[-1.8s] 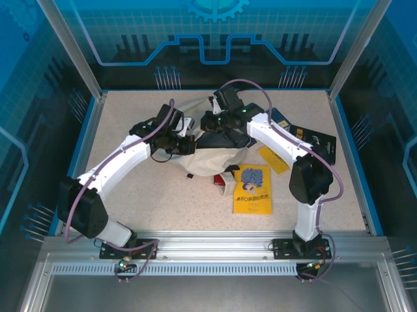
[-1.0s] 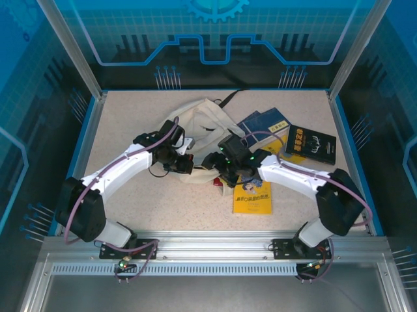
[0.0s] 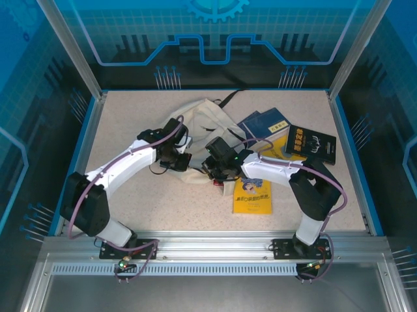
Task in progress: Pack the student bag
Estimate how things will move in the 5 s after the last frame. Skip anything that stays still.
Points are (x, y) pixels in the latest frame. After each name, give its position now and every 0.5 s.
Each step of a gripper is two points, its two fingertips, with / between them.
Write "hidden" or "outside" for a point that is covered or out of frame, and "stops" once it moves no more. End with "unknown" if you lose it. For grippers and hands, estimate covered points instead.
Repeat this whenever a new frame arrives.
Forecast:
cream backpack: (201, 141) (201, 141) (199, 141) (196, 140) (187, 140) (179, 139) (173, 138) stops
yellow illustrated book: (252, 189) (252, 189) (252, 189) (252, 189) (252, 189) (252, 189) (249, 189) (242, 190) (238, 190) (238, 187) (239, 184)
robot's left gripper: (183, 167)/(184, 167) (178, 164)/(178, 165) (171, 154)/(183, 155) (199, 147)/(207, 146) (191, 154)/(198, 153) (163, 152)/(173, 148) (184, 150)/(196, 145) (212, 187)/(223, 184) (218, 194)/(224, 192) stops
robot's right gripper: (206, 171)/(207, 172) (209, 172)/(210, 173) (203, 156)/(219, 167) (245, 155)/(262, 165) (257, 161)/(274, 171) (256, 169)/(274, 177) (256, 183)/(272, 188) (245, 184)/(258, 187) (244, 185)/(254, 188) (244, 182)/(252, 183) (249, 181)/(249, 181)

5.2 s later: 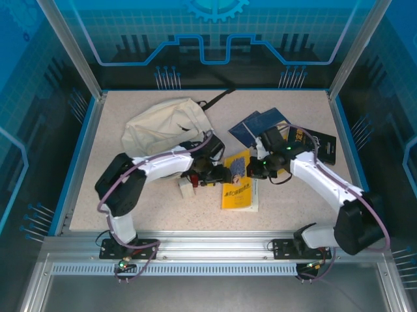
yellow illustrated book: (239, 183) (229, 168) (220, 154) (217, 143) (210, 119) (207, 112) (206, 116) (230, 139) (250, 151) (252, 153) (253, 153)
robot's left gripper: (214, 185)/(228, 183) (204, 160)/(219, 152) (211, 157)/(217, 150) (209, 145)/(210, 143) (202, 119)/(203, 117) (198, 113)/(199, 111) (197, 118)/(198, 115) (176, 145)/(189, 133) (184, 160)/(200, 163) (189, 161)/(205, 169) (186, 155)/(197, 163)
robot's right gripper: (248, 175)/(248, 175) (239, 158)/(239, 158) (236, 150)/(236, 150) (236, 142)/(248, 150) (226, 141)/(233, 155) (220, 125)/(221, 140) (218, 125)/(218, 129) (237, 141)/(238, 143) (256, 154)/(258, 156) (258, 156)/(260, 158) (259, 156)/(261, 158)

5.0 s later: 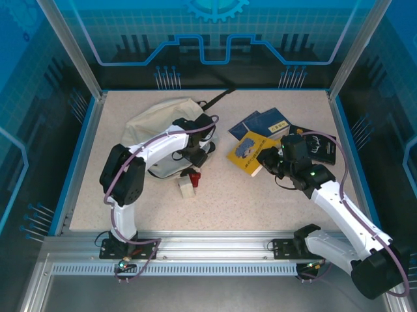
cream backpack: (171, 138) (171, 138) (171, 138) (173, 139) (189, 146) (194, 146) (193, 144) (192, 144) (192, 146) (190, 148) (190, 149)
yellow illustrated book: (253, 153) (252, 155) (251, 157) (250, 154) (220, 156) (208, 138) (198, 137) (193, 140) (194, 143) hidden hidden
robot's left gripper: (186, 154)/(197, 163) (185, 150)/(193, 157) (186, 157)/(192, 161) (190, 145)/(191, 145) (198, 125)/(199, 126) (200, 118)/(201, 119) (200, 118)/(201, 119) (197, 118)/(198, 118) (186, 139)/(187, 139) (180, 146)/(200, 151) (177, 144)/(197, 143)
robot's right gripper: (259, 156)/(261, 158) (259, 158)/(261, 159) (258, 159)/(260, 161) (256, 156)/(258, 158) (231, 159)/(233, 161) (213, 140)/(214, 141) (196, 133)/(198, 136) (198, 146)/(204, 158) (229, 145)/(240, 154) (232, 123)/(245, 129) (228, 130)/(240, 134)

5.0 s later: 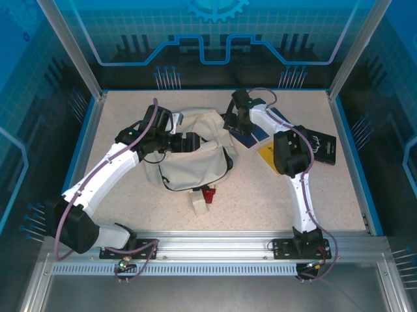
blue book with yellow label: (267, 125) (268, 137) (258, 155) (258, 155) (258, 155) (257, 154) (254, 150) (249, 145) (245, 140) (235, 139) (225, 138)
blue book with yellow label: (252, 129) (259, 146) (255, 170) stops
yellow illustrated book: (285, 151) (294, 158) (298, 161) stops
robot's left gripper: (177, 144)/(197, 143) (179, 146)/(199, 144) (188, 149)/(206, 144) (217, 153)/(231, 149) (242, 158)/(252, 156) (244, 162)/(251, 161) (244, 162)/(249, 162) (240, 154)/(253, 153) (214, 139)/(230, 130) (219, 144)/(228, 134) (221, 136)/(222, 134)
robot's right gripper: (228, 130)/(240, 134) (240, 153)/(253, 157) (240, 178)/(253, 180) (261, 149)/(275, 155) (258, 152)/(272, 157) (258, 154)/(271, 159) (261, 148)/(266, 150) (268, 144)/(269, 144) (259, 143)/(259, 143) (244, 143)/(244, 143) (241, 143)/(246, 148)

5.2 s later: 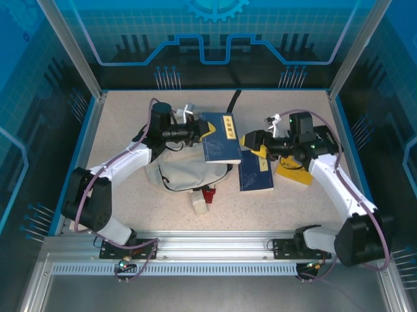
blue book with yellow label: (221, 138) (214, 131) (208, 124) (211, 124) (240, 136) (269, 146) (270, 150) (271, 152) stops
robot's left gripper: (214, 131)/(215, 130) (201, 115)/(201, 113) (197, 118)/(197, 117) (197, 121)/(197, 116) (184, 144)/(198, 134) (202, 167)/(218, 170) (207, 175)/(218, 177) (210, 170)/(211, 171) (209, 176)/(221, 187) (202, 175)/(214, 187) (201, 166)/(212, 177)
robot's right gripper: (241, 143)/(251, 150) (216, 146)/(225, 156) (214, 131)/(216, 145) (217, 133)/(218, 136) (252, 139)/(254, 141) (275, 151)/(277, 153) (274, 154)/(276, 155) (274, 154)/(276, 155) (276, 155)/(278, 157) stops

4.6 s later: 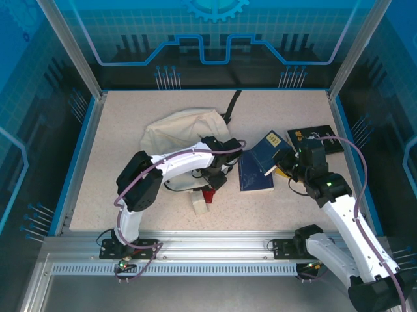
cream backpack: (190, 149) (190, 149) (190, 149) (190, 149) (192, 150) (195, 151) (198, 152) stops
blue book with yellow label: (272, 153) (272, 153) (272, 154) (271, 154) (254, 157) (228, 161) (209, 147) (200, 146) (199, 147) hidden hidden
robot's left gripper: (203, 173)/(214, 185) (200, 163)/(211, 173) (193, 169)/(203, 178) (206, 172)/(211, 176) (205, 157)/(206, 158) (207, 127)/(208, 128) (208, 124)/(210, 125) (206, 123)/(207, 124) (202, 123)/(204, 124) (198, 147)/(212, 155) (221, 152)/(232, 154)
robot's right gripper: (277, 156)/(279, 157) (277, 156)/(279, 158) (275, 157)/(277, 159) (275, 157)/(276, 159) (272, 158)/(274, 160) (238, 162)/(240, 163) (215, 150)/(216, 151) (204, 151)/(209, 158) (213, 151)/(219, 160) (253, 146)/(267, 157) (255, 154)/(271, 161)

